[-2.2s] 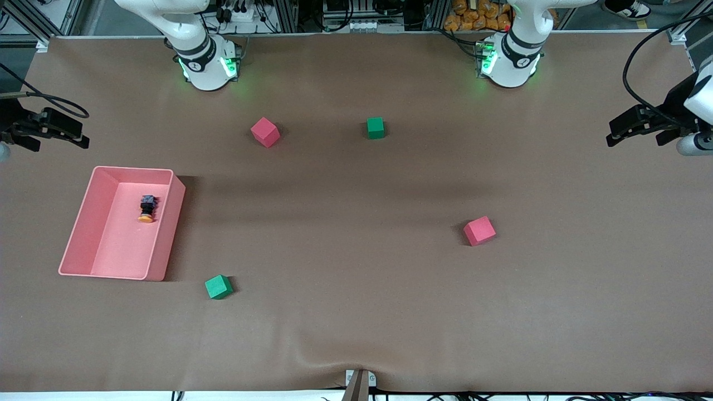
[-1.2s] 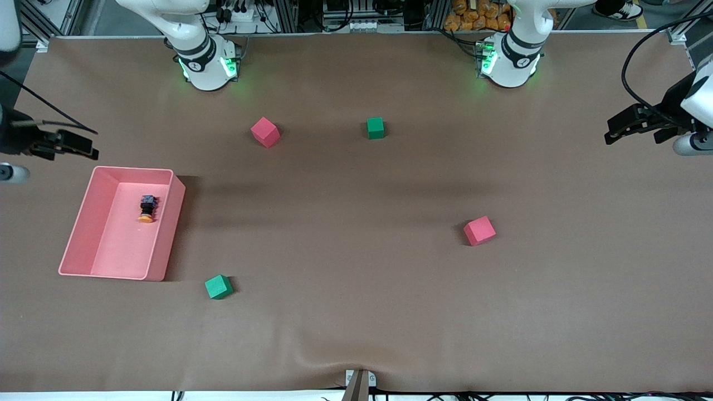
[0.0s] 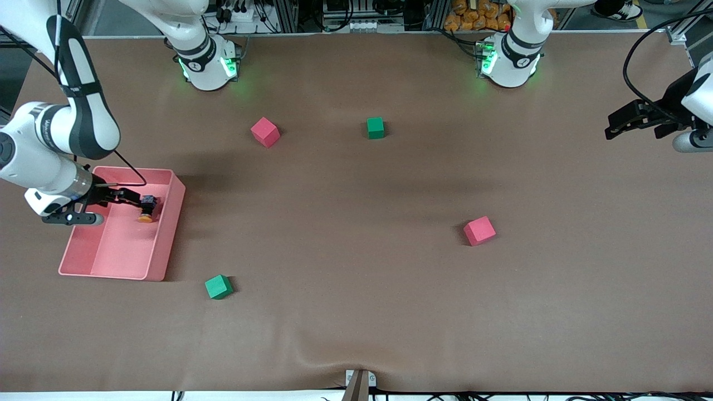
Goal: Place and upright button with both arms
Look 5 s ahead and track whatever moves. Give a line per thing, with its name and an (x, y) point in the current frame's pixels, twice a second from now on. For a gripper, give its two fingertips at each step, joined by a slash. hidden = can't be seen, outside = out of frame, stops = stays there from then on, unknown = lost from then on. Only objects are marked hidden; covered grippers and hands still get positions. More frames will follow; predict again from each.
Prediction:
black push button with orange cap: (147, 208) (147, 208) (147, 208) (147, 208) (147, 208) (146, 208) (139, 209) (131, 207) (129, 200) (192, 198) (273, 198)
robot's right gripper: (107, 204)/(138, 204) (114, 209)/(143, 210) (121, 212)/(149, 212) (131, 210)/(158, 210) (132, 210)/(158, 210) (139, 212)/(153, 212) (137, 214)/(148, 215) (124, 218)/(136, 217) (122, 205)/(135, 204) (170, 209)/(183, 206) (269, 209)/(281, 206)

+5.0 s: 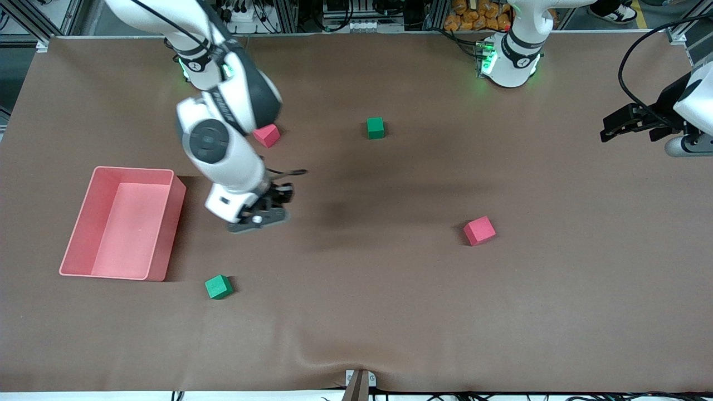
black push button with orange cap: (274, 198) (343, 208) (380, 200) (385, 197) (382, 202) (381, 203) (381, 203) (381, 203) (381, 203) (381, 203) hidden
robot's left gripper: (603, 139)/(649, 137) (599, 144)/(644, 143) (596, 145)/(641, 144) (596, 145)/(641, 144) (594, 145)/(639, 144) (575, 154)/(619, 155) (518, 174)/(559, 176) (456, 194)/(494, 195) (429, 202)/(465, 204) (412, 210)/(446, 211) (374, 208)/(406, 208)
robot's right gripper: (270, 209)/(283, 206) (340, 222)/(351, 220) (369, 211)/(380, 209) (373, 205)/(385, 203) (358, 215)/(388, 212) (296, 215)/(331, 213) (233, 205)/(270, 200) (176, 204)/(212, 203) (151, 204)/(186, 201) (148, 206)/(182, 202) (108, 191)/(142, 188)

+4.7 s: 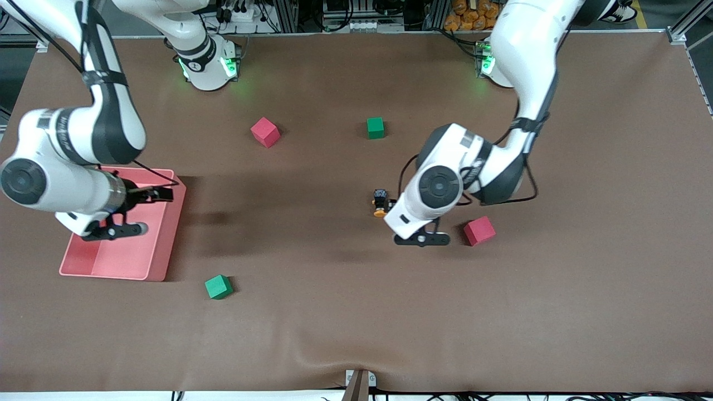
robot's left gripper: (395, 211)/(428, 211) (367, 206)/(397, 206) (362, 204)/(391, 202) (363, 202)/(389, 201) (365, 201)/(389, 200) (366, 198)/(386, 197) (372, 198)/(388, 198) (374, 199)/(386, 199) (371, 201)/(384, 200) (367, 203)/(379, 199) (345, 192)/(358, 187)
robot's right gripper: (135, 202)/(169, 198) (85, 184)/(120, 181) (52, 168)/(93, 164) (41, 163)/(83, 159) (41, 162)/(84, 158) (42, 162)/(84, 158) (42, 162)/(84, 158) (43, 161)/(85, 158) (34, 147)/(79, 146) (29, 128)/(75, 131) (28, 127)/(74, 129)

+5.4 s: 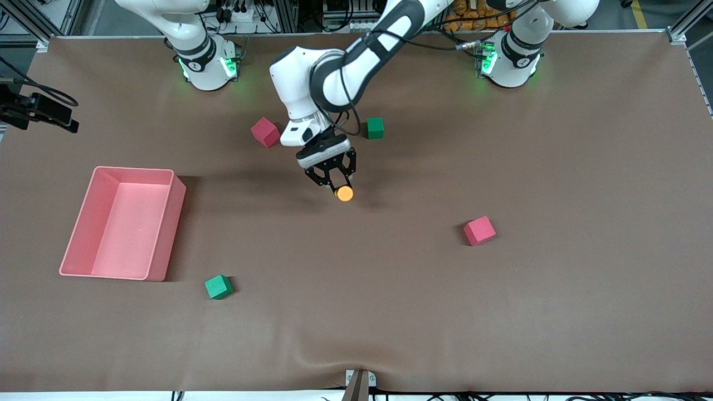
robot's left gripper: (336, 193)/(349, 188) (322, 193)/(335, 189) (329, 200)/(341, 196) (335, 203)/(347, 200) (336, 202)/(347, 198) (337, 203)/(350, 199) (329, 201)/(355, 193) (322, 190)/(348, 181) (312, 169)/(340, 158) (324, 179)/(356, 166) (363, 209)/(401, 196)

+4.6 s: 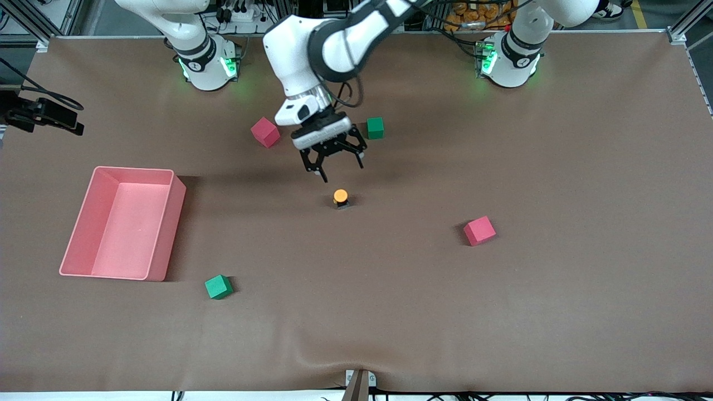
robot's left gripper: (327, 181)/(359, 168) (368, 213)/(406, 200) (417, 238)/(457, 230) (486, 252)/(527, 249) (542, 219)/(584, 219) (587, 162)/(631, 162) (632, 143)/(678, 146) (632, 144)/(680, 147) (628, 145)/(676, 146) stops

